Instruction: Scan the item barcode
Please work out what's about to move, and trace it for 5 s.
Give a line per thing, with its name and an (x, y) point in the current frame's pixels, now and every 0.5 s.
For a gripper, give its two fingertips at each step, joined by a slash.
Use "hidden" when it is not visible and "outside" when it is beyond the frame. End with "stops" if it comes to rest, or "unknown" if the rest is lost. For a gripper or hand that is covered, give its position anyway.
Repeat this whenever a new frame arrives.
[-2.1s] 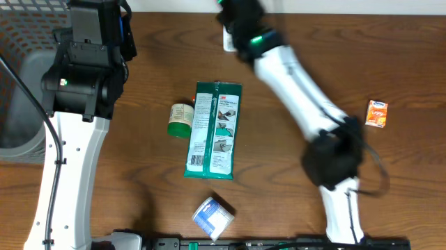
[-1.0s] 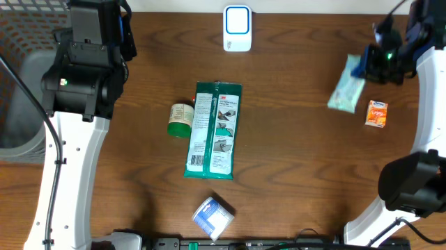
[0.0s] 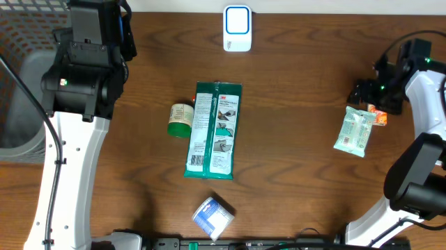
pale green wipes packet: (355, 131) (358, 133) (363, 135) (372, 138) (375, 140) stops
robot's left gripper: (72, 36)/(113, 29) (72, 36)/(113, 29) (72, 36)/(113, 29) (72, 36)/(113, 29) (72, 36)/(113, 29) (72, 36)/(113, 29) (72, 36)/(113, 29) (72, 36)/(113, 29) (72, 36)/(113, 29) (72, 35)/(112, 27) (111, 51)/(118, 50)
robot's right gripper: (347, 99)/(373, 107) (327, 134)/(327, 134) (359, 132)/(359, 132) (327, 118)/(353, 126) (322, 116)/(348, 125) (322, 116)/(348, 125) (322, 116)/(348, 125) (322, 116)/(348, 125) (322, 116)/(348, 125) (325, 105)/(351, 113) (306, 94)/(323, 104)

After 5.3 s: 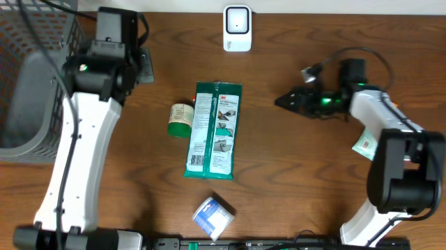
green 3M gloves package: (213, 130) (213, 130) (213, 130) (212, 130) (213, 129) (238, 114) (258, 116) (257, 129) stops
robot's left gripper: (127, 66)/(133, 65) (130, 70)/(147, 68) (131, 70)/(148, 68) (131, 70)/(148, 69) (136, 72)/(153, 71) (140, 70)/(157, 68) (136, 70)/(155, 67) (125, 70)/(146, 66) (122, 70)/(149, 66) (134, 68)/(137, 68) (127, 69)/(136, 67)
robot's right gripper: (275, 102)/(285, 107) (237, 121)/(247, 122) (226, 131)/(237, 130) (221, 135)/(230, 134) (219, 138)/(219, 138) (257, 118)/(257, 118) (273, 118)/(273, 118) (272, 134)/(272, 134) stops

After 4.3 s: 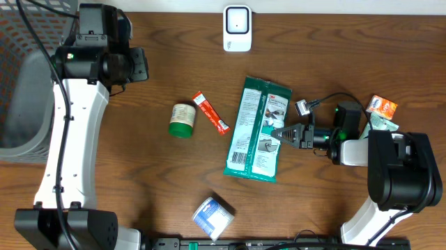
green 3M gloves package: (258, 129) (258, 129) (260, 118) (260, 119) (260, 119) (254, 120) (261, 95) (272, 101) (272, 91) (266, 69) (260, 47)
robot's left gripper: (130, 69)/(141, 67) (131, 68)/(133, 68) (119, 70)/(143, 66) (114, 71)/(148, 65) stops
robot's right gripper: (272, 134)/(272, 134) (272, 134)/(272, 134) (274, 125)/(274, 125) (274, 124)/(274, 124) (274, 124)/(274, 124) (269, 126)/(269, 126) (274, 102)/(274, 102) (279, 98)/(279, 98) (305, 102)/(305, 102) (305, 91)/(305, 91) (272, 71)/(272, 71)

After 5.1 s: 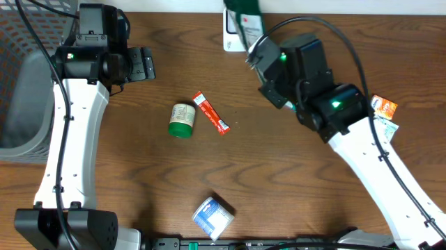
green 3M gloves package: (259, 43) (244, 38) (229, 34) (213, 29) (207, 45) (203, 44) (217, 31) (210, 31) (207, 29) stops
robot's right gripper: (266, 70)/(266, 70) (254, 77)/(254, 77) (245, 46)/(245, 46) (221, 35)/(221, 35) (211, 48)/(211, 48) (209, 43)/(209, 43) (222, 32)/(222, 32) (218, 35)/(218, 35) (214, 32)/(214, 32) (219, 33)/(219, 33) (219, 40)/(219, 40)

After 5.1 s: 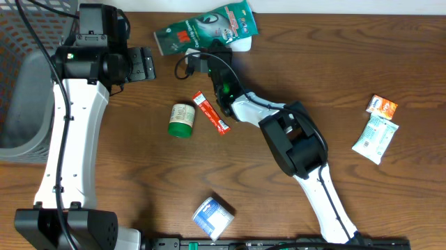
green 3M gloves package: (206, 28) (205, 28) (204, 28) (203, 27) (211, 19) (235, 48) (264, 86) (338, 119) (340, 123) (341, 127) (348, 126)
robot's right gripper: (216, 41)/(216, 41) (214, 42)/(214, 42) (214, 42)/(214, 42) (213, 39)/(213, 39) (216, 20)/(216, 20) (252, 49)/(252, 49) (279, 98)/(279, 98) (345, 123)/(345, 123) (347, 130)/(372, 126) (314, 108)/(314, 108) (326, 136)/(326, 136)

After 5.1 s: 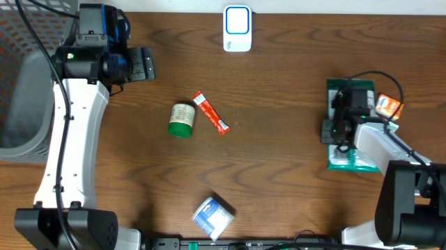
pale green wipes packet: (380, 140) (397, 141) hidden (403, 142) stops
small orange pack: (390, 106) (404, 108) hidden (410, 108) stops
green 3M gloves package: (352, 125) (378, 130) (388, 133) stops
red stick sachet: (211, 112) (211, 112) (211, 112) (211, 112) (211, 112) (211, 112) (211, 113) (210, 114) (219, 125) (226, 135) (226, 135)
robot's right gripper: (332, 135)/(332, 135) (362, 143)/(362, 143) (363, 142)/(369, 143) (290, 100)/(305, 99) (228, 135)/(252, 121) (211, 151)/(227, 137) (221, 112)/(222, 111) (213, 107)/(213, 107) (225, 128)/(225, 128) (224, 95)/(230, 92) (211, 111)/(216, 109)

